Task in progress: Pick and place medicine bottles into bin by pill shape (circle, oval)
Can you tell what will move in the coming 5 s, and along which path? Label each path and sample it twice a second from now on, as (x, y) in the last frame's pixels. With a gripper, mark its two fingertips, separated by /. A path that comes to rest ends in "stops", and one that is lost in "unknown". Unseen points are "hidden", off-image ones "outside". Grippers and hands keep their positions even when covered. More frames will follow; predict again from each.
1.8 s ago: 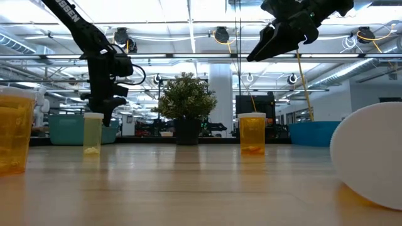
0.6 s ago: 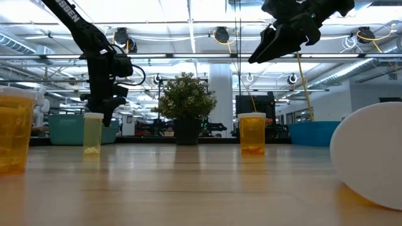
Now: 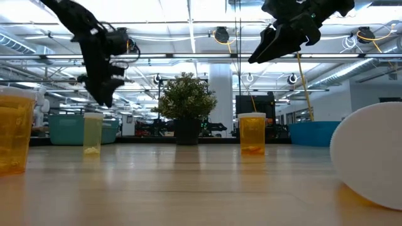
slim pale yellow pill bottle: (92, 134) (92, 134) (92, 134) (92, 134) (92, 134) (92, 134) (93, 134) (99, 125) (110, 97) (111, 81) (93, 97)
robot's left gripper: (102, 105)/(110, 107) (108, 69)/(113, 69) (116, 60)/(116, 55) (103, 87)/(97, 83) (100, 101)/(97, 100) (101, 116)/(98, 118) (98, 125)/(96, 127) (100, 125)/(98, 126) (116, 85)/(114, 84) (115, 74)/(116, 74) (91, 90)/(95, 92)

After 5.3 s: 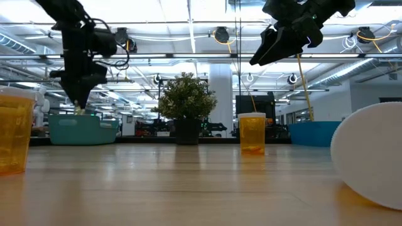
robot's left gripper: (77, 107)/(82, 108) (77, 120)/(83, 121) (80, 121)/(86, 123) (80, 127)/(86, 129) (80, 123)/(91, 125) (100, 95)/(110, 96) (140, 68)/(147, 63) (146, 61)/(152, 56) stops
robot's right gripper: (259, 63)/(252, 63) (258, 62)/(251, 62) (258, 62)/(251, 62) (257, 61)/(250, 61) (257, 61)/(250, 61) (259, 63)/(253, 64) (267, 60)/(259, 68) (260, 79)/(256, 87) (247, 88)/(244, 96) (246, 89)/(246, 98) (250, 93)/(247, 101)

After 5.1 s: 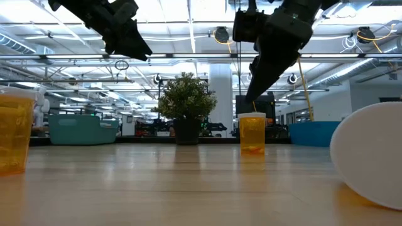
orange pill bottle with white cap: (252, 134) (252, 133) (252, 133) (252, 132) (256, 127) (268, 110) (286, 103) (300, 104) (305, 112) (306, 120) hidden
robot's right gripper: (250, 95)/(248, 102) (252, 121)/(249, 122) (253, 122)/(250, 123) (250, 122)/(249, 123) (255, 123)/(252, 123) (268, 102)/(267, 101) (282, 94)/(284, 92) (303, 98)/(309, 95) (301, 106)/(307, 104) (302, 119)/(308, 117) (304, 125)/(310, 123)

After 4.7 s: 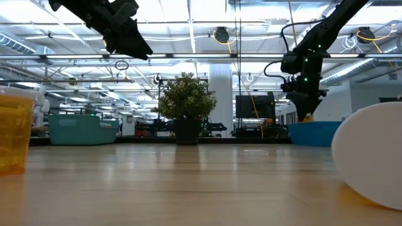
robot's left gripper: (148, 59)/(152, 54) (150, 57)/(154, 52) (150, 57)/(154, 52) (150, 57)/(154, 52) (150, 57)/(154, 51) (151, 56)/(155, 50) (153, 53)/(157, 47) stops
robot's right gripper: (302, 119)/(308, 117) (306, 127)/(312, 124) (305, 126)/(311, 123) (306, 126)/(312, 123) (305, 126)/(313, 120) (304, 117)/(311, 110) (302, 114)/(305, 113) (303, 121)/(304, 121) (309, 123)/(309, 123) (304, 116)/(305, 116) (323, 85)/(324, 86)

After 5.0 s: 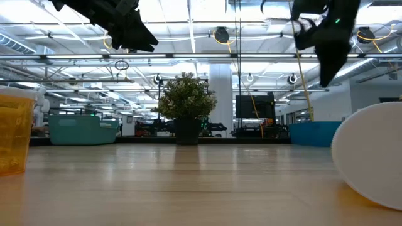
orange pill bottle with white cap: hidden hidden hidden hidden hidden hidden hidden (42, 100) (120, 44) (149, 32) (153, 29)
robot's left gripper: (154, 51)/(158, 45) (154, 51)/(158, 45) (146, 58)/(148, 50) (92, 63)/(86, 51) (31, 88)/(12, 81) (5, 114)/outside (4, 121)/outside (45, 94)/(31, 93) (126, 40)/(121, 33) (148, 33)/(145, 26) (151, 30)/(148, 22)
robot's right gripper: (323, 85)/(324, 86) (377, 74)/(363, 80) (397, 86)/(362, 92) (381, 80)/(349, 88) (367, 59)/(334, 75) (372, 44)/(333, 65) (354, 31)/(318, 54) (285, 10)/(267, 29) (198, 10)/(202, 27) (157, 37)/(169, 47) (153, 37)/(163, 45)

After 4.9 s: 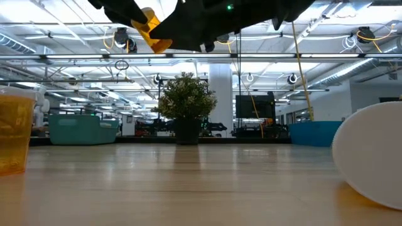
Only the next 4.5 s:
orange pill bottle with white cap: (152, 30) (156, 24) (170, 18) (205, 11) (219, 13) (227, 15) (228, 16) (225, 25) (208, 64) (201, 78)
robot's left gripper: (150, 31)/(147, 24) (154, 24)/(152, 16) (162, 10)/outside (167, 18)/(172, 11) (207, 18)/(216, 7) (231, 13)/(242, 0) (234, 10)/(240, 1) (232, 25)/(237, 19) (210, 74)/(214, 74) (206, 82)/(209, 82)
robot's right gripper: (153, 37)/(164, 46) (154, 37)/(160, 42) (168, 29)/(173, 36) (200, 17)/(202, 26) (217, 11)/(217, 19) (219, 17)/(219, 24) (219, 13)/(219, 20) (218, 30)/(220, 38) (228, 62)/(231, 70) (211, 56)/(215, 64)

